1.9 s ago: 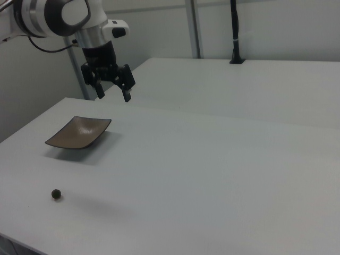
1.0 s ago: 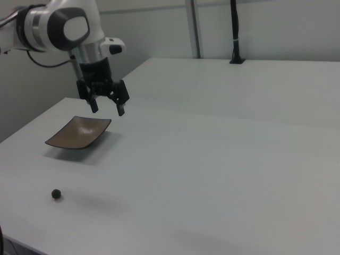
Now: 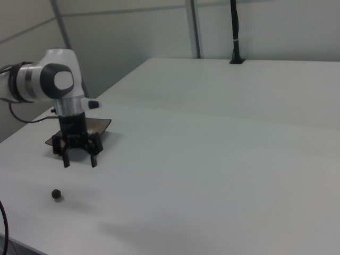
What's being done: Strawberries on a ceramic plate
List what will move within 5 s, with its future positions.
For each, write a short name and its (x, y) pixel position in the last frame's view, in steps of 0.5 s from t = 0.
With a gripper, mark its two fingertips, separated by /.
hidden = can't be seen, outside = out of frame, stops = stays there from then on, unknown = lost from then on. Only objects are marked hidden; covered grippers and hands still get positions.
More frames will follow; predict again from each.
small dark strawberry: (56, 194) (56, 194) (56, 194) (56, 194) (56, 194) (56, 193) (57, 185) (58, 169) (59, 131) (62, 111) (66, 102)
gripper: (95, 166)/(70, 166) (70, 178)/(43, 181) (68, 185)/(42, 189) (70, 190)/(45, 194) (65, 195)/(43, 199) (61, 198)/(52, 200) (61, 196)/(53, 197) (64, 174)/(56, 176) (66, 132)/(58, 133) (65, 111)/(58, 111) (70, 105)/(63, 104)

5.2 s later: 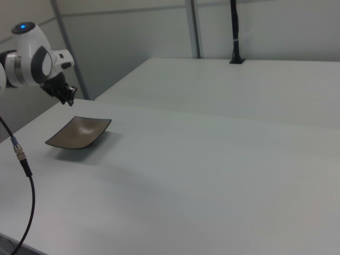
small dark strawberry: (67, 99) (72, 109) (77, 119) (81, 127) (83, 132) stops
gripper: (72, 104)/(65, 103) (78, 115)/(72, 113) (81, 127)/(75, 125) (85, 133)/(79, 131) (88, 136)/(79, 132) (91, 137)/(74, 130) (91, 137)/(73, 130) (88, 116)/(70, 110) (91, 106)/(73, 102) (97, 107)/(80, 102) (114, 107)/(93, 104)

